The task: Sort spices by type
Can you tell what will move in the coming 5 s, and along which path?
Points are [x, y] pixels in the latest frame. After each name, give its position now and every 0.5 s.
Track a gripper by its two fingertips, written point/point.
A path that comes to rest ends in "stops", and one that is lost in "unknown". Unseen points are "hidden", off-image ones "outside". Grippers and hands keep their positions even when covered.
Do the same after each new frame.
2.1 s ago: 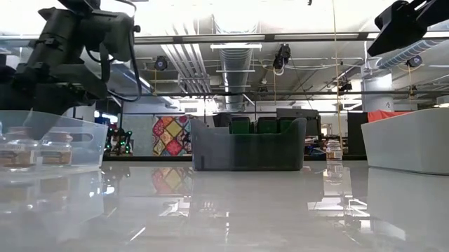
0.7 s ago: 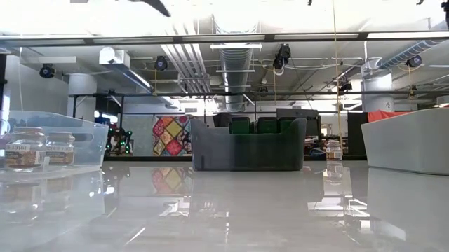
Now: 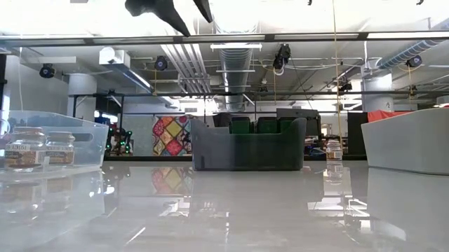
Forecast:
robot's left gripper: [190, 36]/[209, 24] [194, 45]/[212, 36] [193, 41]/[210, 31] [186, 42]/[200, 36] [173, 31]/[183, 26] [146, 22]/[151, 8] [156, 11]/outside [136, 6]/outside [129, 16]/outside [146, 12]/outside [186, 52]/[168, 32]
robot's right gripper: outside outside outside outside outside outside outside [402, 128]/[340, 127] [265, 154]/[232, 148] [242, 49]/[210, 62] outside/[310, 2]

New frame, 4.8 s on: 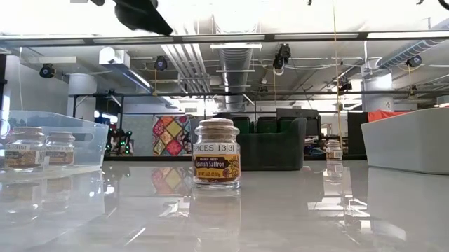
glass saffron jar: [217, 154] [217, 154] [217, 154] [219, 154] [222, 154] [230, 154] [242, 154] [244, 154] [232, 142] [121, 66] [23, 48]
robot's left gripper: [170, 32]/[151, 11] [200, 92]/[186, 79] [224, 121]/[201, 110] [235, 141]/[210, 142] [240, 141]/[220, 144] [240, 154]/[223, 159] [254, 147]/[237, 151] [254, 146]/[253, 142] [250, 142]/[249, 140] [142, 22]/outside [32, 56]/[10, 43]
robot's right gripper: outside outside/[320, 15] [359, 2]/[324, 37] [355, 18]/[321, 45] [350, 19]/[320, 45] [351, 19]/[322, 47] [354, 18]/[324, 47] [362, 26]/[331, 52] [375, 21]/[339, 53] [384, 1]/[339, 44] outside/[272, 25]

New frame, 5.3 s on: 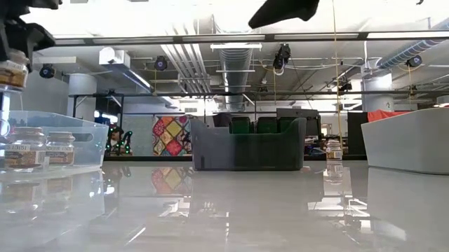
glass saffron jar: [11, 70] [7, 112] [6, 123] [4, 134] [3, 144] [2, 146] stops
robot's left gripper: [23, 71]/[4, 61] [17, 107]/outside [5, 128]/outside [4, 143]/outside [6, 143]/outside [10, 132]/outside [42, 52]/[9, 33] [85, 21]/outside [93, 31]/[63, 13] [94, 29]/[64, 10] [111, 30]/[94, 17]
robot's right gripper: outside/[250, 25] outside/[235, 25] outside/[235, 26] outside/[236, 26] [228, 1]/[241, 31] [261, 86]/[283, 90] [308, 127]/[333, 121] [321, 140]/[344, 139] [327, 149]/[343, 148] [310, 142]/[322, 141] [250, 114]/[256, 116]

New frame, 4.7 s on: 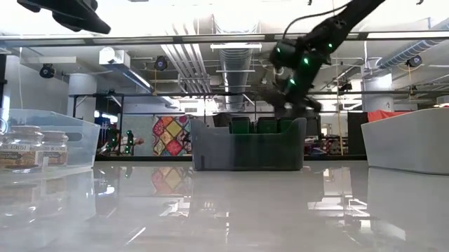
glass saffron jar: hidden hidden hidden hidden hidden hidden hidden hidden hidden [151, 86] [82, 69]
robot's left gripper: [107, 30]/[87, 16] [115, 32]/[101, 20] [132, 47]/[128, 41] [155, 69]/[155, 63] [180, 95]/[181, 90] [200, 124]/[199, 122] [208, 145]/[207, 145] [209, 149]/[207, 150] [206, 134]/[204, 133] [164, 85]/[161, 81] [76, 72]/[68, 62]
robot's right gripper: [278, 127]/[287, 128] [232, 118]/[237, 120] [215, 143]/[216, 143] [204, 149]/[205, 149] [202, 121]/[204, 123] [234, 89]/[233, 93] [258, 77]/[259, 82] [257, 76]/[259, 79] [258, 65]/[260, 70] [250, 42]/[251, 49] [254, 25]/[254, 36]

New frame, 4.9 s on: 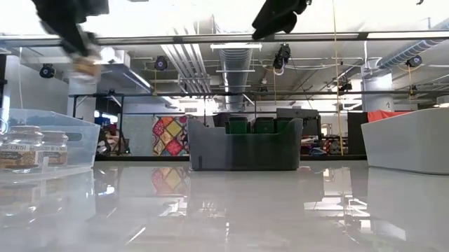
glass saffron jar: [86, 64] [68, 88] [51, 112] [34, 136] [33, 140] [32, 143] stops
robot's left gripper: [98, 68]/[91, 58] [36, 92]/[31, 86] [39, 110]/[37, 108] [33, 131]/[31, 132] [35, 135]/[32, 136] [38, 139]/[33, 141] [35, 140]/[28, 141] [31, 140]/[22, 141] [34, 139]/[24, 140] [40, 137]/[29, 138] [35, 140]/[25, 141]
robot's right gripper: [252, 28]/[252, 38] [266, 15]/[263, 26] [278, 4]/[273, 18] outside/[284, 11] outside/[294, 12] outside/[291, 13] [293, 4]/[284, 19] [285, 7]/[277, 24] [276, 14]/[268, 29] [277, 15]/[269, 31] [278, 17]/[270, 33]

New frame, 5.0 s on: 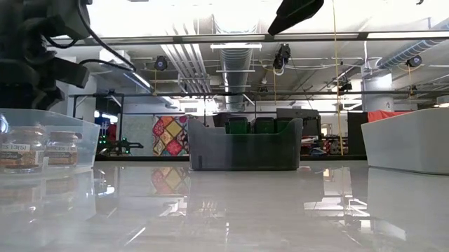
robot's left gripper: [35, 140]/[25, 141] [36, 145]/[26, 147] [36, 144]/[24, 146] [30, 126]/[22, 125] outside outside outside outside [45, 111]/[45, 111] [157, 63]/[157, 63] [134, 31]/[134, 31]
robot's right gripper: [278, 17]/[270, 33] [278, 17]/[270, 33] [277, 17]/[270, 33] [273, 15]/[265, 30] [268, 15]/[263, 29] [267, 14]/[263, 30] [271, 17]/[267, 32] [271, 17]/[266, 32] [236, 46]/[238, 51] [238, 44]/[241, 50] [306, 11]/[305, 19]

